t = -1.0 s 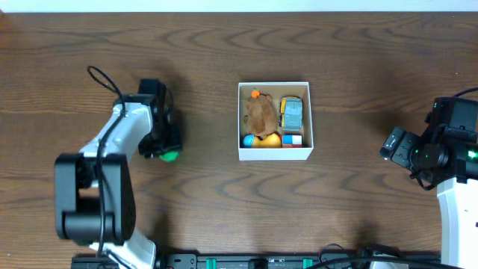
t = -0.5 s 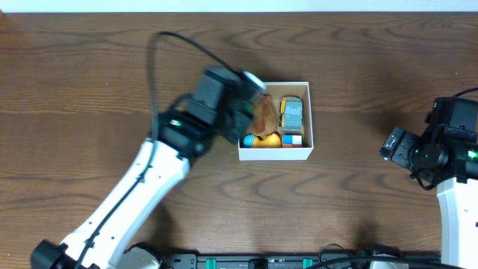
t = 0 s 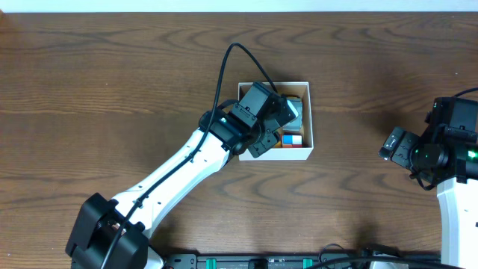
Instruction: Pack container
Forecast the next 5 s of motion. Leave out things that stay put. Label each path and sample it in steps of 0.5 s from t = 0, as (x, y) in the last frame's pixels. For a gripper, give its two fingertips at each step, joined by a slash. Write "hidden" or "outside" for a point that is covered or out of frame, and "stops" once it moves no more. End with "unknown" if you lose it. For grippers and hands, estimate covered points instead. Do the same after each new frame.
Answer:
robot's left gripper: (263, 123)/(273, 138) (251, 110)/(271, 138) (174, 89)/(212, 102) (136, 88)/(177, 92) (119, 109)/(165, 112) (121, 159)/(164, 159) stops
robot's right gripper: (389, 146)/(427, 167) (389, 146)/(427, 167) (383, 123)/(422, 141) (360, 83)/(403, 88) (377, 106)/(425, 114) (376, 166)/(419, 177) (373, 170)/(415, 180) (371, 174)/(412, 184) (355, 153)/(397, 152) (350, 150)/(390, 149) (351, 150)/(391, 149)

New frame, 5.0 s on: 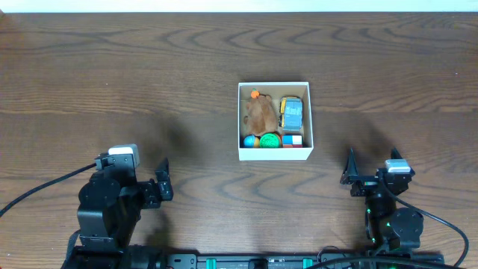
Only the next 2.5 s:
robot's left gripper: (122, 161)/(165, 160) (122, 166)/(165, 165) (125, 176)/(165, 174) (121, 152)/(161, 150) stops

